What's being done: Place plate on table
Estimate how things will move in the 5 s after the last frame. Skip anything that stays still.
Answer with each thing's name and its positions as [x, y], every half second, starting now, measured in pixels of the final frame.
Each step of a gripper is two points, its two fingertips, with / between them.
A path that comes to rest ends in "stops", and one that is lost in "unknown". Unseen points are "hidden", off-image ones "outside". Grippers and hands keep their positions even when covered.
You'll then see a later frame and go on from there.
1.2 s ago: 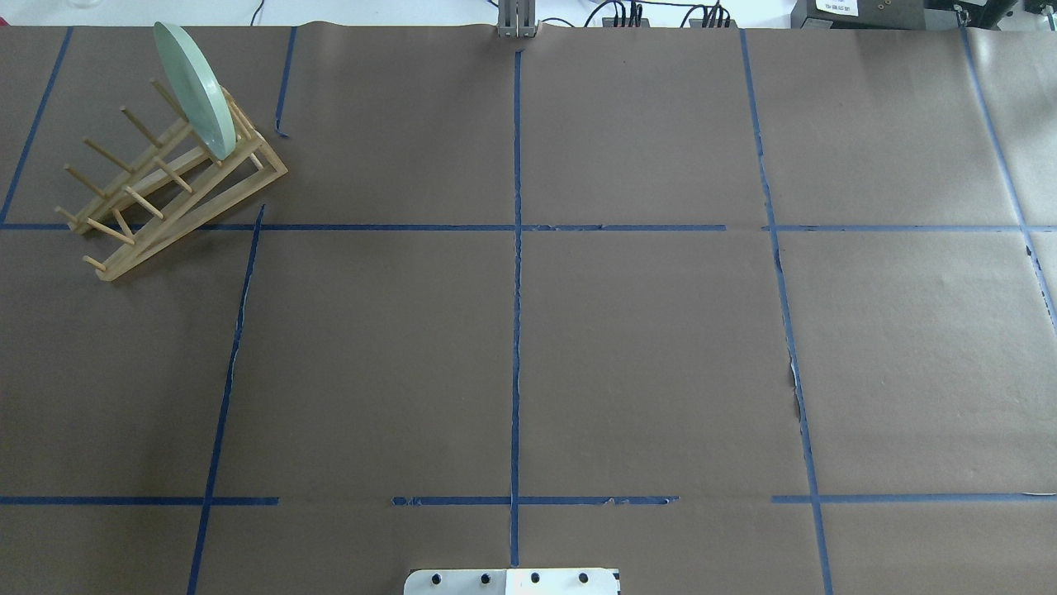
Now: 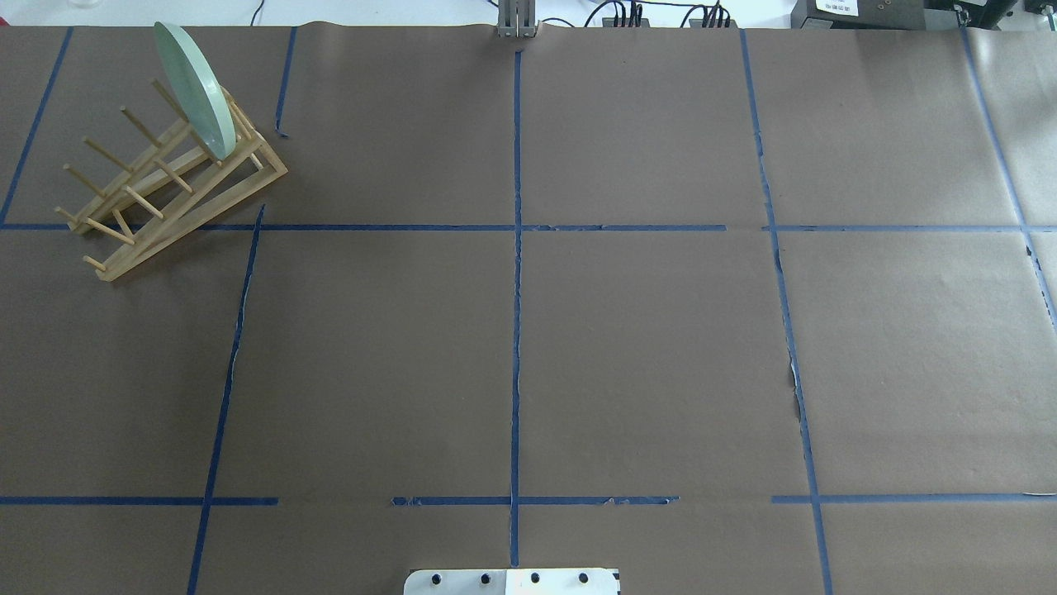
pale green plate: [195, 91] [195, 91] [195, 91] [195, 91] [195, 91] [193, 80] [191, 64] [227, 35] [282, 16] [370, 162] [365, 300]
robot's left gripper: outside outside [50, 58]/[82, 2] [137, 54]/outside [159, 40]/outside [172, 41]/[177, 2] [180, 11]/[180, 9] outside outside [422, 143]/[423, 143] [423, 275]/[425, 274]

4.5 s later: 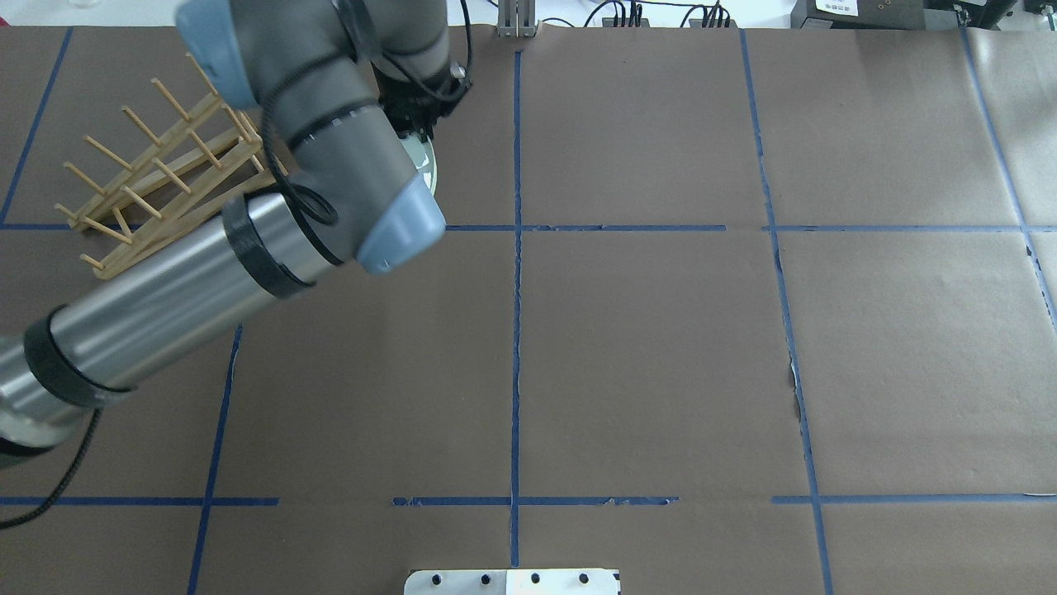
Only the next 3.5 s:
pale green plate: [370, 162] [365, 300] [363, 323] [361, 336] stops
robot's left gripper: [422, 143]/[423, 143] [423, 275]/[425, 274] [415, 312]/[417, 312] [384, 297]/[423, 290] [271, 173]/[343, 181] outside/[23, 106] outside outside

